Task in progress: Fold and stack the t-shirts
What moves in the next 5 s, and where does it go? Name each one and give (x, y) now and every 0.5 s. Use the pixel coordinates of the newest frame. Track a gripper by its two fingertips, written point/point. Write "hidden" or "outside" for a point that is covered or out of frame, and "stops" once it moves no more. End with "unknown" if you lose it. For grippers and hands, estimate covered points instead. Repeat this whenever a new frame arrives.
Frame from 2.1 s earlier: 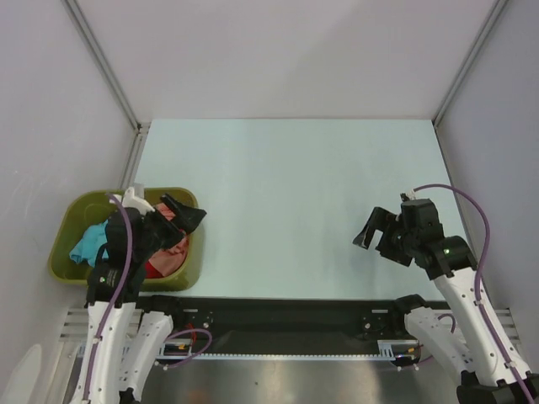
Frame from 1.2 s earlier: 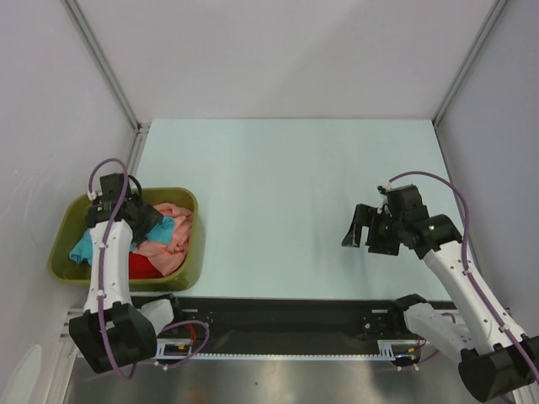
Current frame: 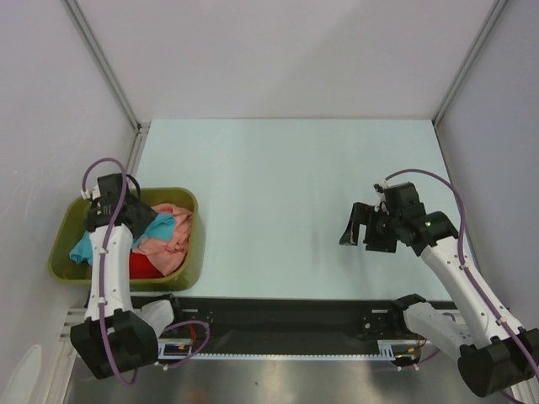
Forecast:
turquoise t-shirt: (120, 236) (120, 233) (149, 218) (183, 201) (225, 192) (282, 224) (282, 277) (282, 286) (282, 286) (287, 278) (295, 261)
robot's left gripper: (142, 231)/(151, 219) (143, 220)/(144, 219) (132, 185)/(132, 185) (148, 109)/(148, 109) (250, 82)/(250, 82) (372, 162)/(372, 162) (281, 268)/(312, 279) (216, 251)/(244, 248) (220, 261)/(241, 264) (235, 263)/(235, 263) (268, 210)/(268, 210)
robot's right gripper: (341, 242)/(365, 247) (339, 243)/(363, 249) (337, 243)/(360, 249) (337, 243)/(360, 249) (340, 245)/(363, 252) (349, 249)/(374, 256) (360, 244)/(388, 256) (286, 261)/(309, 257) (299, 292)/(321, 289) (315, 290)/(319, 290) (349, 259)/(349, 259)

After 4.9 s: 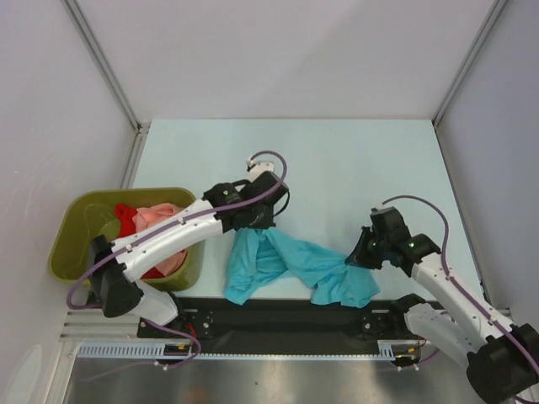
turquoise t-shirt: (295, 266) (296, 239) (301, 238) (302, 237) (302, 237) (316, 223) (322, 207) (319, 196) (315, 183) (318, 178) (327, 185)
robot's left gripper: (265, 220)/(265, 220) (257, 174)/(257, 174) (242, 202)/(260, 205) (249, 234)/(268, 239) (255, 241)/(258, 242) (252, 184)/(252, 184) (234, 155)/(234, 155) (213, 151)/(213, 151) (198, 115)/(198, 115) (229, 115)/(229, 115) (246, 174)/(274, 174)
robot's right gripper: (347, 262)/(347, 262) (358, 230)/(359, 231) (342, 220)/(365, 224) (325, 268)/(340, 269) (333, 271)/(342, 272) (364, 234)/(364, 234) (401, 184)/(401, 184) (414, 169)/(414, 169) (451, 121)/(451, 121) (425, 113)/(425, 113) (399, 153)/(416, 160)

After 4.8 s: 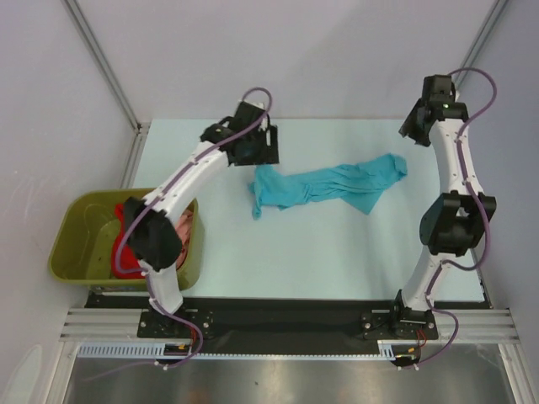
turquoise t-shirt: (327, 185) (327, 185) (327, 185) (326, 185) (324, 187) (322, 189) (314, 184) (317, 195) (319, 201) stops
robot's left gripper: (253, 162)/(277, 160) (245, 198)/(256, 198) (251, 217)/(265, 217) (262, 204)/(262, 204) (273, 193)/(273, 193) (268, 203)/(268, 203) (266, 148)/(266, 148) (258, 181)/(258, 181) (244, 232)/(244, 232) (257, 223)/(257, 223) (252, 215)/(264, 216)
robot's right gripper: (406, 135)/(417, 142) (386, 188)/(394, 192) (367, 208)/(374, 211) (364, 212)/(375, 219) (367, 207)/(374, 214) (370, 213)/(370, 213) (387, 205)/(387, 205) (394, 211)/(394, 211) (391, 226)/(391, 226) (387, 227)/(387, 227) (386, 228)/(386, 228)

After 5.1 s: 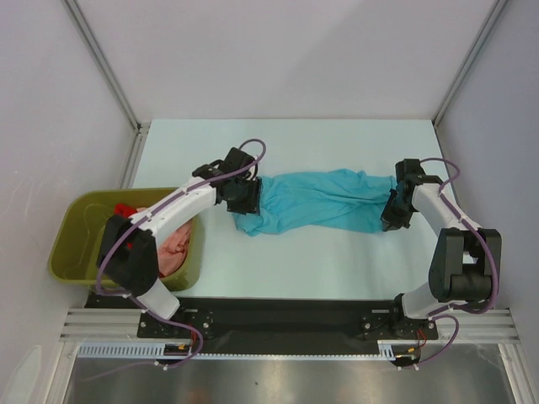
turquoise t-shirt: (318, 202) (318, 202) (318, 202) (318, 202) (318, 202) (318, 202) (318, 202) (318, 202) (318, 202) (318, 201) (318, 183)
robot's left gripper: (246, 212)/(258, 213) (232, 220)/(236, 219) (238, 219)/(244, 219) (234, 226)/(243, 225) (233, 219)/(234, 219) (239, 208)/(239, 208) (243, 203)/(243, 203) (243, 203)/(243, 203) (243, 203)/(243, 203) (242, 199)/(242, 199) (215, 108)/(215, 108)
robot's right gripper: (385, 229)/(385, 229) (384, 229)/(384, 229) (383, 229)/(383, 229) (382, 229)/(382, 229) (381, 229)/(381, 229) (380, 233)/(389, 238) (378, 237)/(388, 246) (379, 231)/(387, 242) (381, 230)/(383, 234) (385, 230)/(385, 230) (421, 168)/(421, 168)

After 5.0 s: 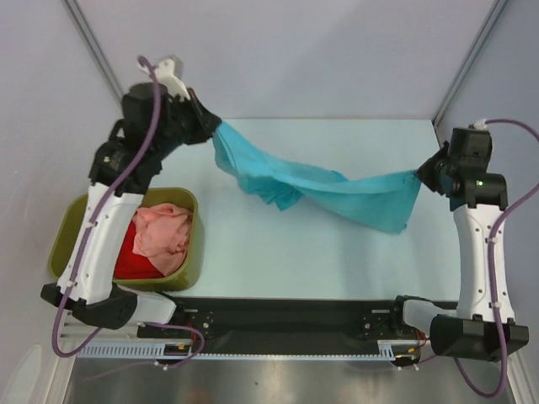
turquoise t-shirt: (318, 183) (277, 149) (272, 148) (311, 139) (317, 109) (260, 186) (325, 234) (331, 216) (333, 212) (333, 214) (332, 220)
olive green bin: (126, 239) (126, 239) (126, 239) (126, 239) (126, 239) (126, 239) (127, 238) (130, 229) stops
pink t-shirt: (163, 237) (163, 237) (163, 237) (163, 237) (163, 237) (163, 237) (163, 236) (165, 226) stops
red t-shirt: (135, 246) (135, 246) (135, 246) (135, 246) (135, 246) (135, 246) (135, 245) (137, 234) stops
robot's left gripper: (218, 118)/(218, 118) (148, 37)/(148, 37) outside (216, 3)/(216, 3) (162, 8)/(162, 8) (92, 44)/(92, 44) (255, 117)/(255, 117) (272, 117)/(272, 117) (270, 133)/(270, 133) (267, 130)/(267, 130) (265, 162)/(265, 162)
robot's right gripper: (419, 173)/(419, 173) (467, 109)/(467, 109) (479, 106)/(479, 106) (444, 91)/(444, 91) (470, 106)/(470, 106) (490, 140)/(490, 140) (424, 173)/(424, 173) (428, 160)/(428, 160) (427, 159)/(427, 159) (432, 157)/(432, 157) (426, 166)/(426, 166)

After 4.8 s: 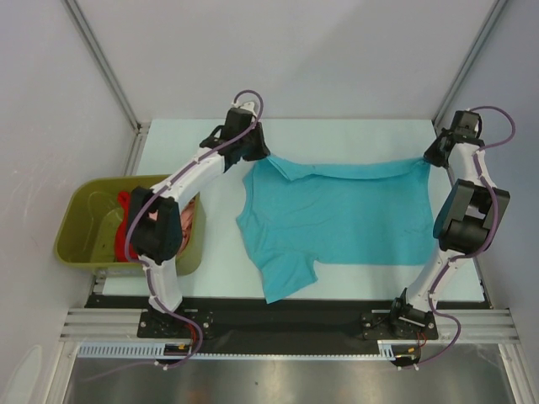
robot's left gripper: (268, 153)/(268, 153) (258, 179)/(258, 179) (245, 183)/(267, 182) (252, 158)/(261, 157) (256, 164)/(265, 162) (251, 173)/(262, 170) (252, 173)/(258, 170) (254, 169)/(256, 168) (251, 170)/(251, 170) (249, 168)/(252, 167) (233, 160)/(251, 155)
robot's right gripper: (427, 160)/(427, 160) (428, 173)/(429, 174) (427, 187)/(445, 199) (430, 173)/(444, 185) (424, 176)/(436, 186) (423, 177)/(436, 187) (421, 178)/(436, 190) (421, 177)/(431, 184) (430, 180)/(430, 180) (434, 178)/(436, 179) (423, 153)/(441, 166)

